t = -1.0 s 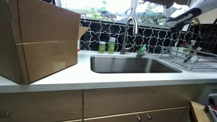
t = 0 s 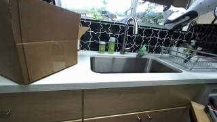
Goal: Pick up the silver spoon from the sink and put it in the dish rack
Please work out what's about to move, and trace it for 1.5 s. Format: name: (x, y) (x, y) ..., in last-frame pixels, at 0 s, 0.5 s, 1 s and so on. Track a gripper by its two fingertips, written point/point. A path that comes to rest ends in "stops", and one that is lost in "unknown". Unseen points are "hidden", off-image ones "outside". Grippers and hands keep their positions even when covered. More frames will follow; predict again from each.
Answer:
gripper: (179, 34)/(174, 36) (191, 24)/(180, 29) (195, 15)/(182, 20) (191, 10)/(179, 14)

